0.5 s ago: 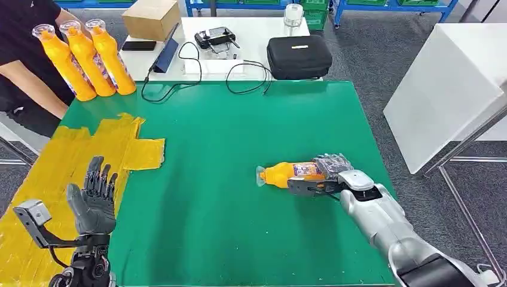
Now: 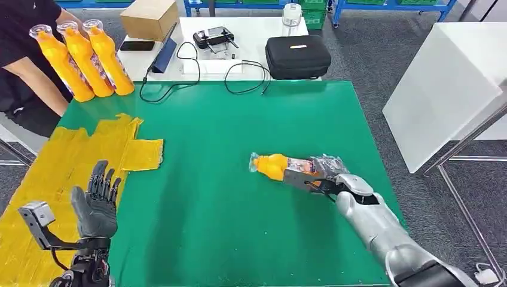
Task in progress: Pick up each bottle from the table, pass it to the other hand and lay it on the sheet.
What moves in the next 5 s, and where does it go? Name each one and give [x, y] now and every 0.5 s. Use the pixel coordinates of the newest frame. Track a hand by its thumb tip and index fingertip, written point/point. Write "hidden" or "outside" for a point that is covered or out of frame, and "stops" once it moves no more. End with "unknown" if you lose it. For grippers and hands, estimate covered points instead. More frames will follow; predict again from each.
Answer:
orange detergent bottle: [292, 170] [242, 157] [191, 145] [152, 173] [135, 186] [134, 189] [132, 194] [131, 204] [132, 205] [134, 203] [129, 196]
left robot hand: [76, 189]/[101, 162] [115, 198]/[124, 160] [154, 207]/[147, 158] [149, 207]/[134, 154] [146, 208]/[129, 154] [145, 211]/[130, 156] [145, 213]/[130, 158] [145, 215]/[132, 170] [148, 216]/[133, 184] [152, 213]/[136, 181] [151, 203]/[128, 174]
right robot hand: [307, 182]/[311, 158] [257, 180]/[263, 146] [208, 178]/[215, 135] [182, 198]/[182, 156] [171, 207]/[168, 168] [169, 209]/[165, 173] [166, 213]/[161, 180] [161, 220]/[158, 187] [162, 220]/[160, 188] [165, 223]/[165, 184] [173, 222]/[174, 180]

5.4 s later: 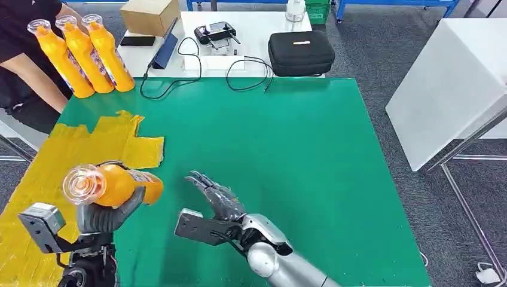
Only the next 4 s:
orange detergent bottle: [113, 186] [92, 170] [95, 180] [98, 186] [95, 183] [99, 186] [105, 191] [111, 188] [114, 186]
left robot hand: [142, 189]/[109, 164] [106, 189]/[103, 149] [123, 195]/[119, 162] [126, 198]/[125, 173] [121, 196]/[116, 161] [125, 199]/[119, 159] [131, 202]/[130, 166] [103, 186]/[89, 135] [86, 177]/[64, 117]
right robot hand: [186, 216]/[186, 178] [184, 216]/[182, 175] [177, 218]/[173, 179] [169, 222]/[164, 183] [167, 223]/[161, 185] [165, 224]/[159, 186] [165, 226]/[156, 185] [186, 219]/[178, 166] [199, 214]/[192, 155]

